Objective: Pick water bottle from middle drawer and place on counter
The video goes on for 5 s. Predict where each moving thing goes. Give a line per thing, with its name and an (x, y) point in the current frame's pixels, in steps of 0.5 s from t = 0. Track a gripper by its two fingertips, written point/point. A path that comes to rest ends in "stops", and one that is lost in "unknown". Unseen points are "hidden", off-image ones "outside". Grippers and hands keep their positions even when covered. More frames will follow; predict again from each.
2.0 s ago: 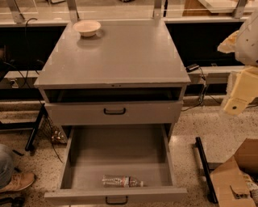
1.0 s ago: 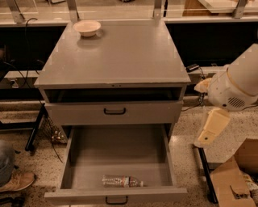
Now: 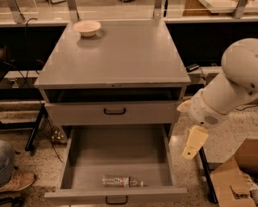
robot gripper: (185, 158)/(177, 109) (169, 178)/(164, 131) (160, 186)/(158, 142) (155, 187)/(155, 144) (151, 184)/(152, 142) (147, 181)/(149, 139) (140, 178)/(144, 137) (132, 176)/(135, 138) (126, 175)/(129, 140) (126, 177)/(129, 141) (126, 179)/(129, 143)

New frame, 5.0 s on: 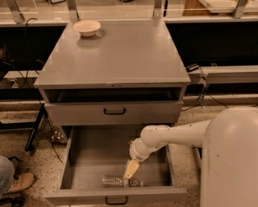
clear plastic water bottle: (122, 182) (122, 182) (121, 176) (121, 170) (121, 170) (122, 168) (125, 165) (133, 160) (137, 160) (143, 151) (146, 141)
robot gripper: (126, 179)/(129, 143) (125, 183)/(129, 147) (125, 185)/(127, 152) (124, 184)/(126, 157) (123, 181)/(125, 161) (124, 178)/(126, 162) (127, 175)/(129, 158) (137, 172)/(138, 153) (141, 172)/(143, 153) (146, 163)/(148, 145) (149, 153)/(151, 135)

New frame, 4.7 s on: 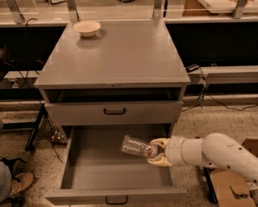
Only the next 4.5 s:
clear plastic water bottle: (145, 148) (146, 137) (148, 126) (149, 109) (149, 81) (147, 55) (141, 49) (136, 51) (134, 57) (133, 64)
robot gripper: (147, 161)/(150, 142) (150, 149)/(152, 131) (152, 138)/(154, 119) (154, 121)/(156, 101) (157, 93)/(157, 71) (155, 68)/(156, 46) (147, 61)/(149, 41) (140, 61)/(143, 43) (140, 66)/(142, 42) (142, 72)/(143, 37)

